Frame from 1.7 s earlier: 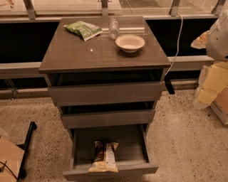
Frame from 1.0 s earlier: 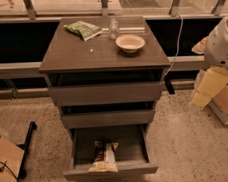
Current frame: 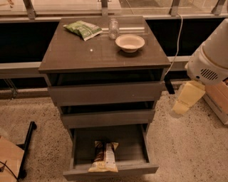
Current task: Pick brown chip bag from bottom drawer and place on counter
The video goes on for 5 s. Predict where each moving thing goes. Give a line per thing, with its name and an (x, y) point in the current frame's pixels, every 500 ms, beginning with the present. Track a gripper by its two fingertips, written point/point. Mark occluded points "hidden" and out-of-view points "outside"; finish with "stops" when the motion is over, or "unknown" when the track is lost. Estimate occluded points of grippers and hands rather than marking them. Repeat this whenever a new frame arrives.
robot gripper: (173, 116)/(186, 67) (154, 122)/(171, 81) (141, 124)/(161, 91) (132, 124)/(154, 99) (125, 125)/(148, 106) (119, 127)/(143, 112) (113, 129)/(139, 119) (108, 133)/(136, 130) (104, 134)/(131, 134) (100, 135)/(125, 140) (98, 137)/(123, 144)

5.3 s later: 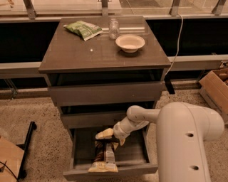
brown chip bag: (104, 157) (104, 157) (104, 157) (104, 157) (104, 157) (106, 157) (109, 155) (117, 155) (133, 142) (151, 122) (165, 91)
robot gripper: (97, 138)/(121, 145) (95, 139)/(117, 148) (96, 143)/(115, 151) (98, 148)/(114, 155) (100, 153)/(113, 158) (103, 153)/(112, 156) (106, 152)/(114, 154) (114, 153)/(121, 154) (128, 140)/(135, 141) (145, 120)/(151, 120) (157, 88)/(164, 89)

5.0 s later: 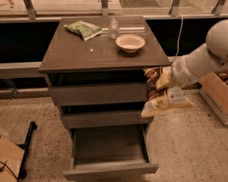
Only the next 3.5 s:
brown chip bag: (165, 91) (161, 55) (160, 43) (146, 39) (119, 29) (98, 31) (86, 34) (86, 41)
robot gripper: (157, 88)/(164, 89) (154, 53)/(161, 54) (152, 42)/(160, 43) (140, 37)/(147, 39) (114, 27)/(121, 29) (92, 27)/(99, 29) (81, 31)/(87, 32) (75, 31)/(93, 35)

